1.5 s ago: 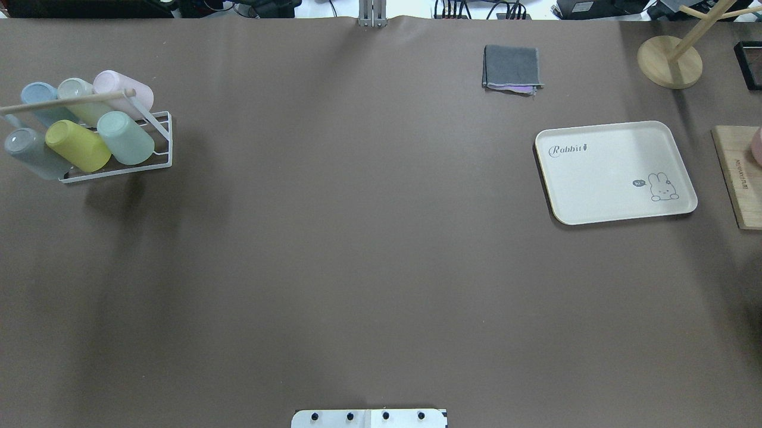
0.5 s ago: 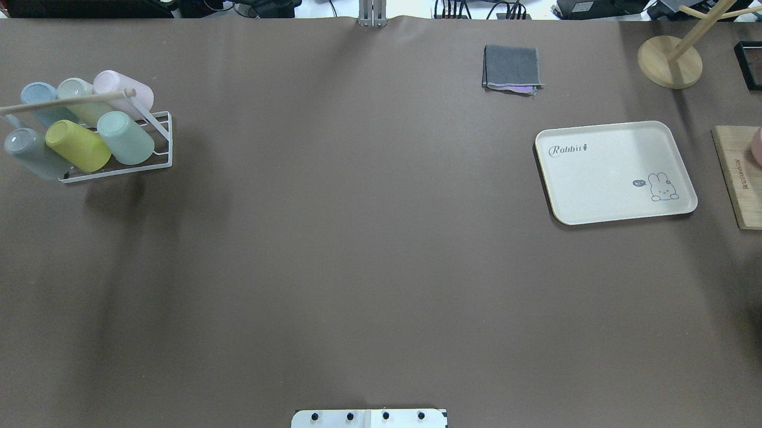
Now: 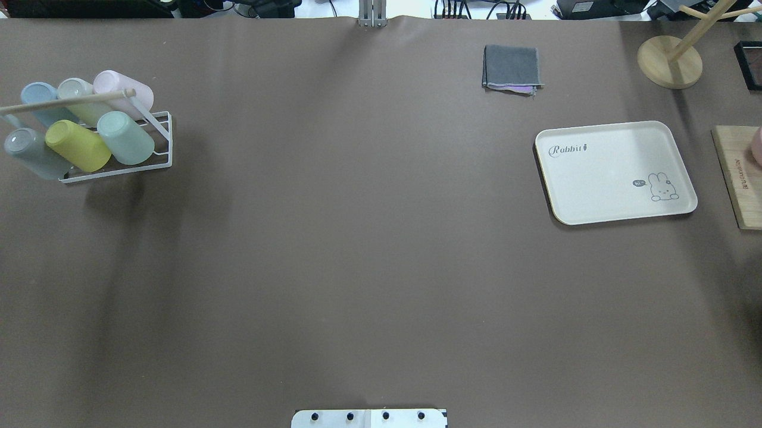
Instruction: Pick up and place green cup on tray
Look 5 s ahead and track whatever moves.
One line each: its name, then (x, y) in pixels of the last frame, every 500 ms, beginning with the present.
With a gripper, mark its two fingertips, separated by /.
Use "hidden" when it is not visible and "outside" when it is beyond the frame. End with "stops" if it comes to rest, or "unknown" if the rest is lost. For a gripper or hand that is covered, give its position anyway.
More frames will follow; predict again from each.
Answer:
robot's left gripper: outside outside outside outside outside outside outside outside (12, 94)/(27, 150) (73, 112)/(69, 165) (108, 115)/(75, 155)
robot's right gripper: outside outside outside (752, 104)/outside (715, 121)/(751, 128) (718, 163)/(751, 167) (691, 188)/(720, 190) (689, 203)/(714, 203) (684, 194)/(699, 193) (687, 190)/(698, 189) (692, 193)/(703, 192)

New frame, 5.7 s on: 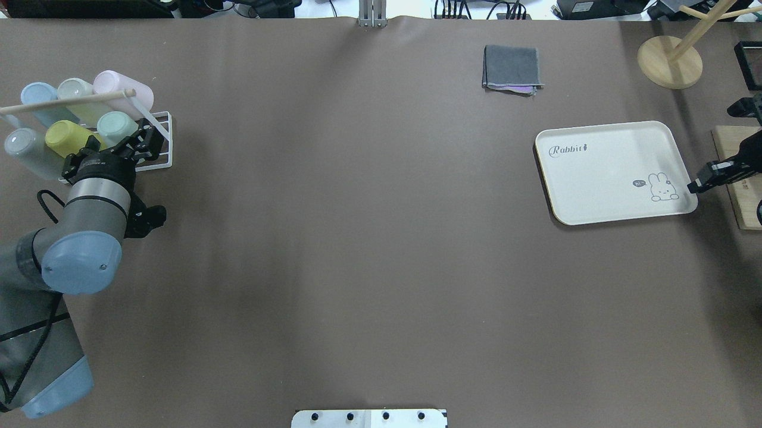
white rabbit tray: (616, 172) (616, 172) (616, 172) (615, 173) (612, 173) (596, 163) (542, 133) (451, 121) (392, 165) (373, 199) (373, 201)
green cup: (125, 138) (125, 138) (125, 138) (125, 138) (125, 138) (125, 138) (125, 137) (125, 136) (123, 131) (117, 124) (102, 116)
robot's left gripper: (144, 123)/(97, 138) (140, 129)/(92, 142) (142, 135)/(95, 148) (150, 137)/(104, 149) (152, 140)/(106, 151) (154, 137)/(108, 148) (153, 134)/(106, 144) (150, 134)/(104, 144) (147, 132)/(112, 139) (139, 124)/(105, 131) (122, 116)/(87, 123)
robot's right gripper: (690, 189)/(697, 189) (690, 189)/(697, 189) (690, 191)/(697, 190) (690, 191)/(694, 191) (689, 189)/(690, 189) (674, 177)/(676, 176) (623, 154)/(624, 154) (530, 153)/(531, 153) (463, 199)/(465, 199) (454, 224)/(456, 224) (455, 223)/(457, 223)

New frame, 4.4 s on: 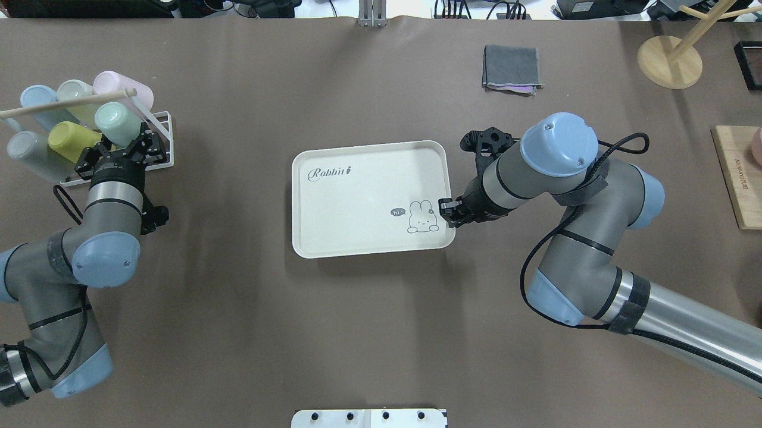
green cup: (120, 126) (106, 118) (91, 108) (73, 92) (84, 92) (132, 116) (189, 144) (246, 161) (298, 162) (335, 166) (355, 169)
robot's left gripper: (143, 126)/(109, 133) (125, 119)/(90, 126) (120, 108)/(83, 114) (93, 90)/(56, 98) (96, 78)/(74, 94) (136, 96)/(140, 124) (190, 125)/(208, 157) (241, 149)/(263, 179) (297, 149)/(320, 175) (330, 155)/(352, 177) (348, 158)/(369, 178)
robot's right gripper: (452, 223)/(453, 223) (457, 224)/(459, 224) (448, 220)/(450, 220) (446, 221)/(448, 221) (446, 224)/(447, 224) (448, 224)/(450, 224) (450, 208)/(479, 211) (500, 163)/(541, 167) (578, 130)/(622, 129) (699, 127)/(746, 121) outside

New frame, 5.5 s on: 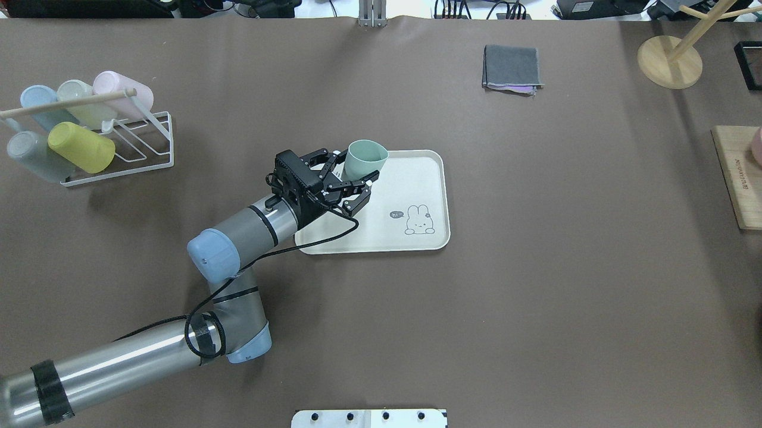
green cup: (363, 163) (371, 164) (374, 169) (381, 174) (384, 178) (379, 181) (377, 185) (375, 187) (376, 187) (368, 193) (371, 193)
robot's left gripper: (355, 152)/(377, 173) (363, 153)/(384, 173) (364, 158)/(385, 179) (373, 165)/(393, 186) (376, 167)/(396, 189) (371, 171)/(392, 192) (368, 175)/(390, 198) stops

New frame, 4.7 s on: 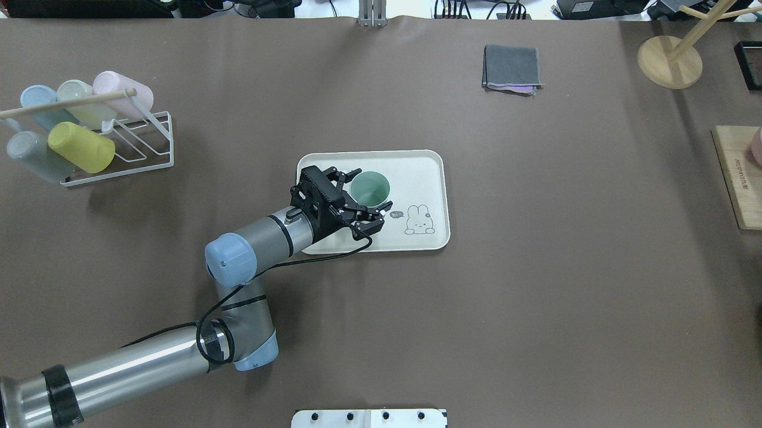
robot's left gripper: (362, 173)/(390, 203) (366, 171)/(394, 202) (370, 133)/(401, 166) (342, 77)/(380, 109) (281, 56)/(325, 89) (171, 76)/(223, 92) (41, 61)/(95, 54) outside outside outside outside

